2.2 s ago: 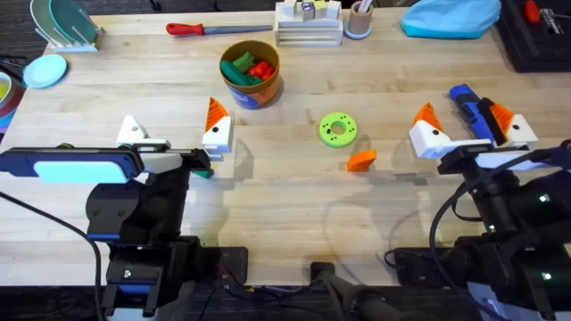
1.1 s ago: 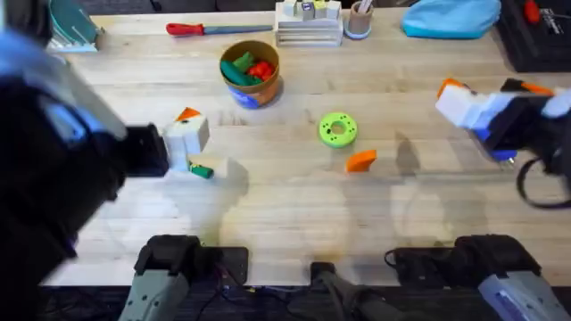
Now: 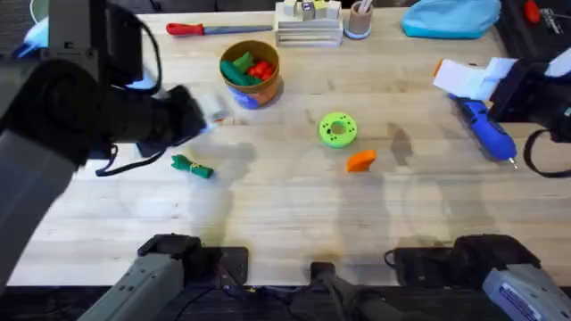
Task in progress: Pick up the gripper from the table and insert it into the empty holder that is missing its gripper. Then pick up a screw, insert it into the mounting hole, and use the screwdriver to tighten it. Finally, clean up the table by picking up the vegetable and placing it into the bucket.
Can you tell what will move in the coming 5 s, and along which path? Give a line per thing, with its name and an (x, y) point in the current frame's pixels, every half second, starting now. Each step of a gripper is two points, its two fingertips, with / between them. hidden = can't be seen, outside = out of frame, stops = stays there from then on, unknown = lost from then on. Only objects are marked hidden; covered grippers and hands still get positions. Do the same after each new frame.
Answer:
left gripper: (165, 100)/(227, 116) (185, 69)/(263, 97) (204, 37)/(300, 78) (220, 24)/(325, 72) (221, 79)/(309, 118) (224, 111)/(300, 144) (228, 114)/(301, 147) stops
right gripper: (438, 64)/(489, 70) (438, 64)/(489, 70) (438, 64)/(489, 70) (438, 64)/(489, 70) (438, 64)/(489, 70) (438, 64)/(489, 70) (438, 64)/(489, 70) (438, 64)/(489, 70) (426, 75)/(475, 75) (374, 139)/(411, 111) (353, 182)/(373, 141)

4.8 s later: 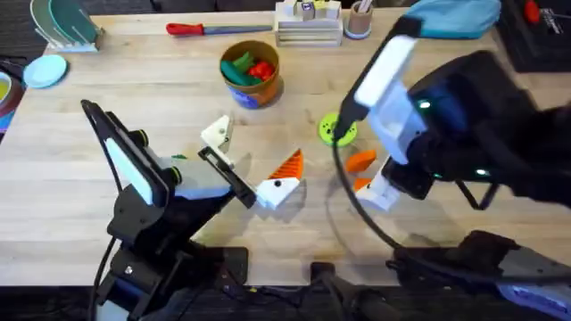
orange gripper finger: (360, 160) (360, 160) (360, 160) (361, 160) (354, 144) (332, 106) (280, 135) (270, 138) (255, 136) stops
left gripper: (228, 115)/(301, 148) (228, 115)/(301, 148) (228, 115)/(301, 148) (228, 115)/(301, 148) (229, 115)/(301, 149) (230, 116)/(302, 150) (252, 127)/(317, 178) (253, 125)/(318, 180) (245, 123)/(312, 167) (239, 122)/(307, 161) (256, 126)/(309, 164)
right gripper: (353, 185)/(375, 139) (352, 177)/(369, 143) (353, 173)/(367, 145) (356, 164)/(362, 155) (349, 145)/(354, 142) (328, 103)/(330, 114) (292, 124)/(296, 136) (281, 126)/(286, 136) (257, 123)/(263, 136) (248, 122)/(254, 134) (247, 121)/(258, 131)

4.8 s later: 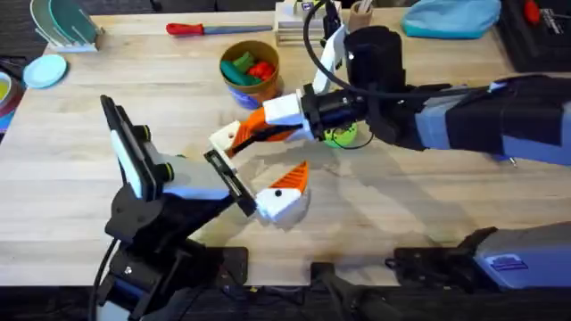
left gripper: (239, 121)/(307, 160) (280, 132)/(313, 169) stops
right gripper: (247, 121)/(253, 134) (247, 119)/(266, 127) (272, 78)/(288, 95) (285, 57)/(304, 71) (325, 72)/(337, 77) (329, 128)/(341, 122) (325, 136)/(334, 128) stops

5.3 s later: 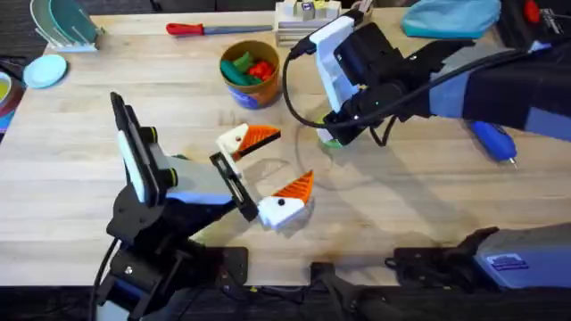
orange gripper finger: (255, 139) (256, 140) (257, 140) (267, 149) (268, 150) (268, 150) (268, 150) (268, 150) (268, 150) (268, 150) (272, 158)
small black screw: hidden hidden (313, 92) (260, 130) hidden hidden hidden hidden hidden (252, 148) (256, 157)
left gripper: (280, 133)/(313, 169) (281, 134)/(314, 170) (282, 135)/(314, 171) (294, 147)/(320, 190) (294, 150)/(321, 193) (294, 149)/(321, 192) (294, 149)/(321, 192) (294, 149)/(320, 191) (294, 150)/(321, 193) (294, 150)/(321, 193) (299, 157)/(316, 184)
right gripper: (327, 133)/(330, 130) (319, 110)/(323, 110) (311, 87)/(316, 90) (258, 125)/(263, 128) (248, 144)/(252, 147) (249, 144)/(253, 148) (250, 145)/(254, 148) (249, 144)/(254, 147) (237, 150)/(259, 125) (330, 110)/(376, 76) (395, 180)/(428, 134)

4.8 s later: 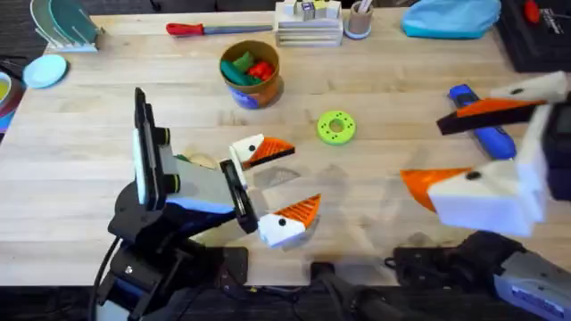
orange gripper finger: (268, 150) (279, 170) stops
small black screw: (252, 148) (260, 170) stops
blue electric screwdriver: (484, 125) (484, 125) (484, 125) (484, 125) (484, 125) (484, 125) (484, 125) (481, 125) (483, 117) (497, 97) (507, 77)
left gripper: (294, 150)/(321, 193) (305, 167)/(308, 170) stops
right gripper: (401, 171)/(438, 127) (385, 193)/(414, 146) (383, 151)/(423, 112) (426, 100)/(457, 86) (453, 104)/(479, 87) (451, 109)/(477, 92) (448, 113)/(476, 95) (449, 110)/(473, 98) (460, 95)/(481, 89) (485, 66)/(507, 62) (525, 28)/(540, 36)

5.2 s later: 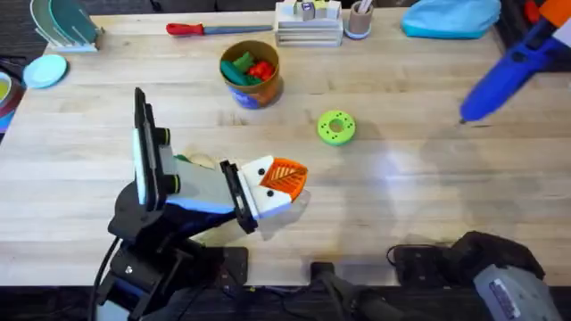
blue electric screwdriver: (511, 70) (440, 70) (369, 71) (317, 73) (293, 76) (278, 78) (275, 82) stops
right gripper: (541, 13)/(553, 25) (462, 19)/(481, 20) (383, 24)/(409, 15) (321, 33)/(352, 17) (285, 49)/(317, 30) (263, 58)/(295, 37) (259, 62)/(291, 40) (257, 69)/(289, 45) stops

